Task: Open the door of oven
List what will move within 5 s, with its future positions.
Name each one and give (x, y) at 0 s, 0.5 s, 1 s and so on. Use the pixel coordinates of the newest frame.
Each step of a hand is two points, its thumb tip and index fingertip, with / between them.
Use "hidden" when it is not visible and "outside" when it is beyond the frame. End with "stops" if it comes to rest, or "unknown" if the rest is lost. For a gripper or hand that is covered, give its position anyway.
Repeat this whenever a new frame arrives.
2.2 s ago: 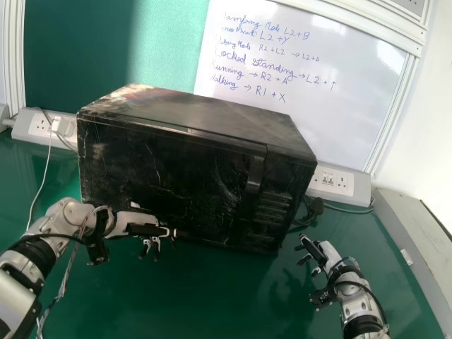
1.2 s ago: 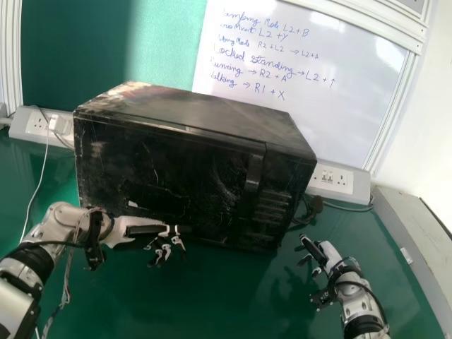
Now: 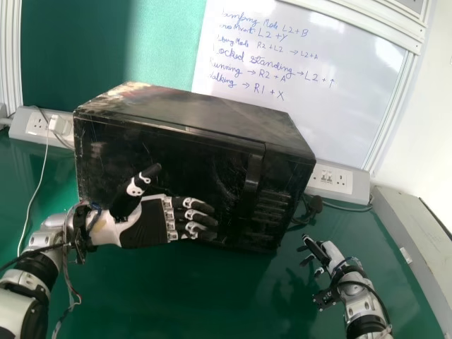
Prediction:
left robot hand: (160, 166)/(214, 210) (157, 156)/(221, 191) (163, 154)/(219, 182) (182, 174)/(221, 198) (197, 186)/(224, 198) (205, 189)/(226, 196) (205, 182)/(227, 191) (213, 172)/(236, 184) (220, 172)/(239, 185) (230, 177)/(244, 189) (238, 184)/(247, 195)

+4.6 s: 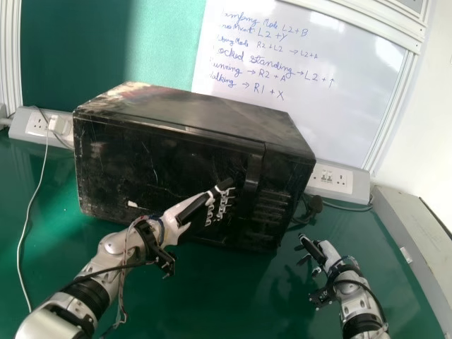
black oven door: (166, 178) (166, 178) (166, 178) (166, 178) (166, 178) (167, 181) (167, 184) stops
left robot hand: (233, 179)/(244, 190) (239, 185)/(247, 196) (242, 184)/(249, 196) (245, 183)/(251, 197) (243, 179)/(254, 201) (245, 183)/(261, 215) (247, 189)/(267, 227) (248, 191)/(265, 235) (249, 191)/(262, 238) stops

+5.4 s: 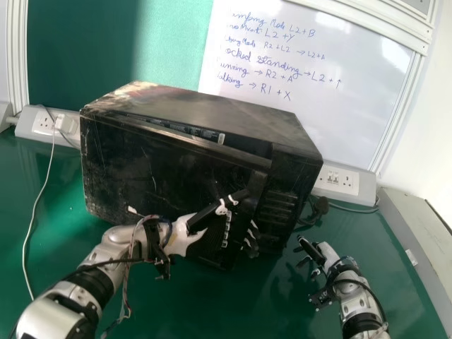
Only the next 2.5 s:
black oven door: (169, 186) (167, 189) (165, 192) (162, 195) (161, 197) (160, 198)
left robot hand: (249, 192)/(260, 239) (244, 199)/(252, 247) (240, 206)/(244, 256) (236, 213)/(237, 265) (231, 218)/(231, 269) (227, 221)/(226, 273)

